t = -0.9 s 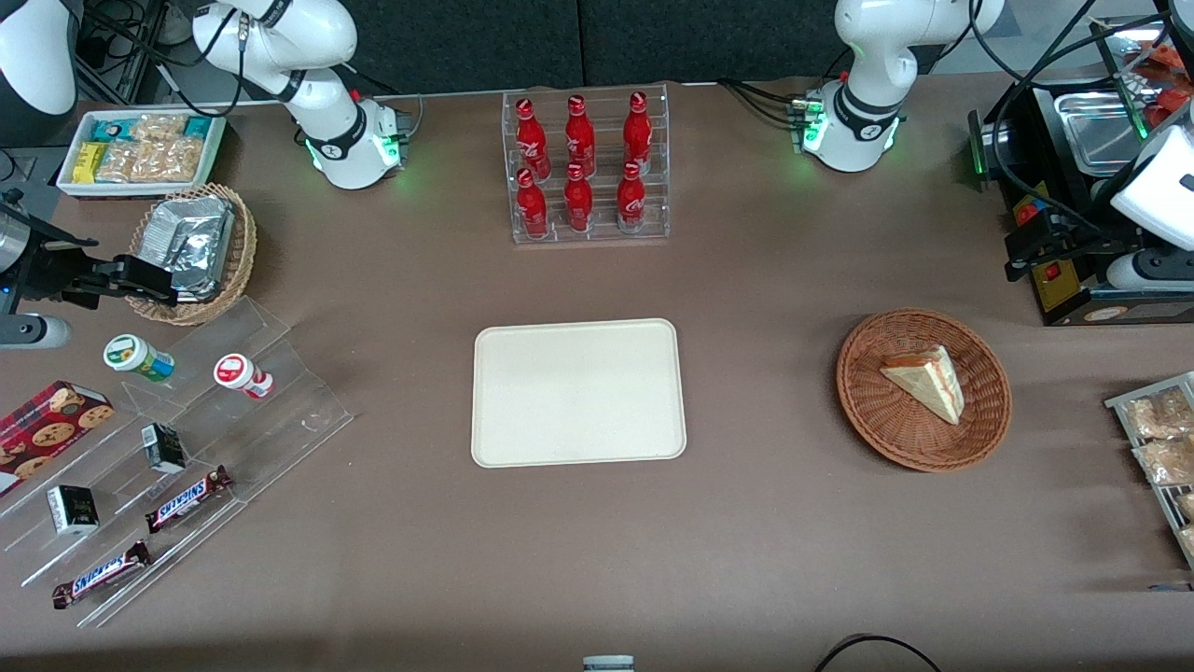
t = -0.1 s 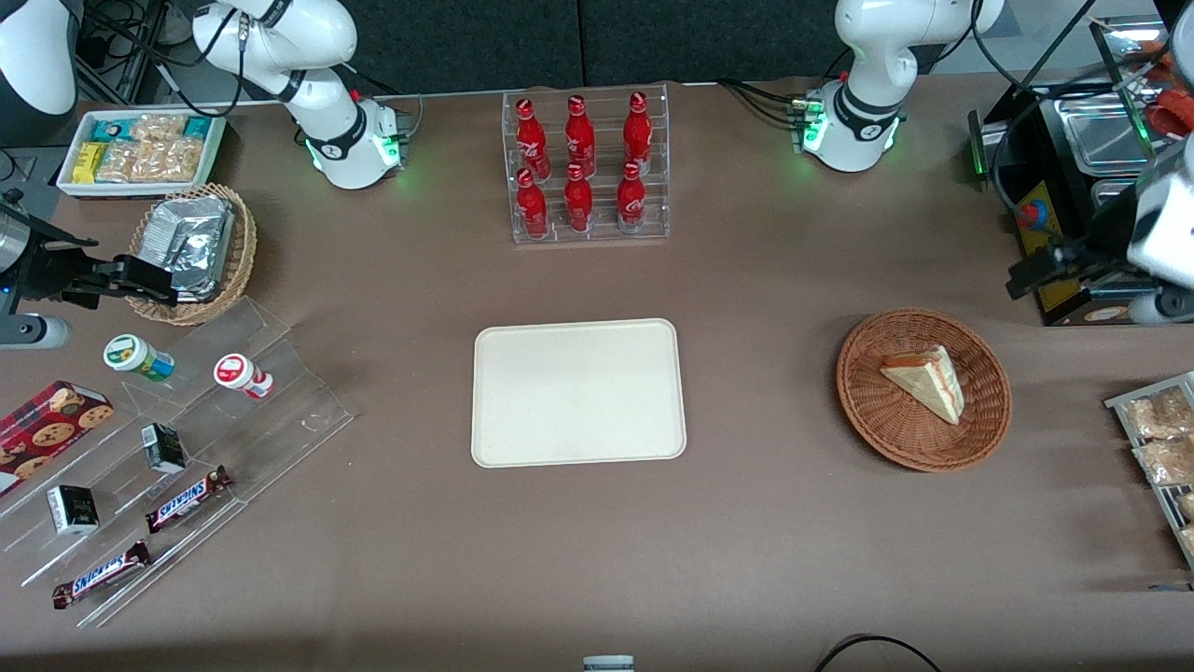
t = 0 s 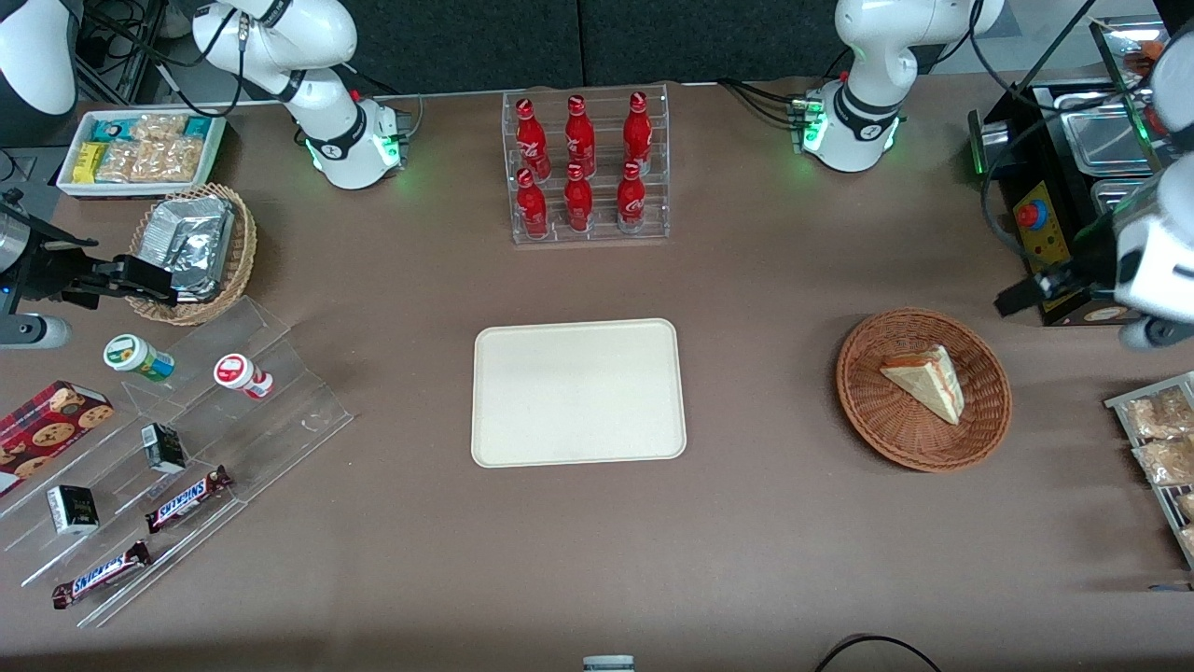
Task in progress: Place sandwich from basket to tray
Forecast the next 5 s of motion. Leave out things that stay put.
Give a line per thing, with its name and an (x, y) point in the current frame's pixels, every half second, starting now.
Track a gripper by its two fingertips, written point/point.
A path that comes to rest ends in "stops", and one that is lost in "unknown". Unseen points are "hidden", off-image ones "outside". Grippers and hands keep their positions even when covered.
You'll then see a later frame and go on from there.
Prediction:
triangular sandwich: (929, 381) (929, 381) (929, 381) (929, 381) (929, 381) (932, 390) (908, 380) (826, 363) (703, 357) (635, 369) (598, 389)
gripper: (1002, 308)/(1066, 281) (950, 370)/(985, 327) (929, 385)/(958, 343) (926, 391)/(952, 350) (922, 390)/(942, 358) (930, 385)/(938, 373) (919, 370)/(924, 363) (828, 346)/(836, 340) (695, 316)/(704, 313) (608, 341)/(616, 340) (591, 370)/(599, 369)

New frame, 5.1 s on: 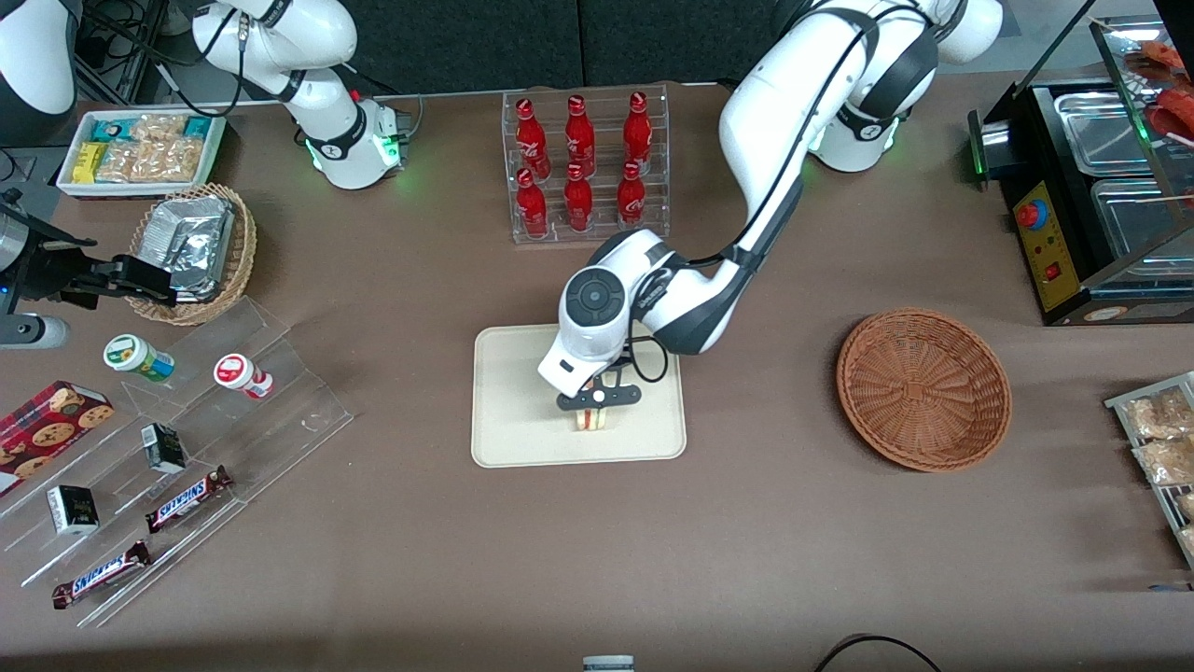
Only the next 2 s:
gripper: (589, 373)/(596, 373) (571, 379)/(603, 376) (605, 380)/(661, 371) (742, 366)/(803, 359) (860, 342)/(924, 341)

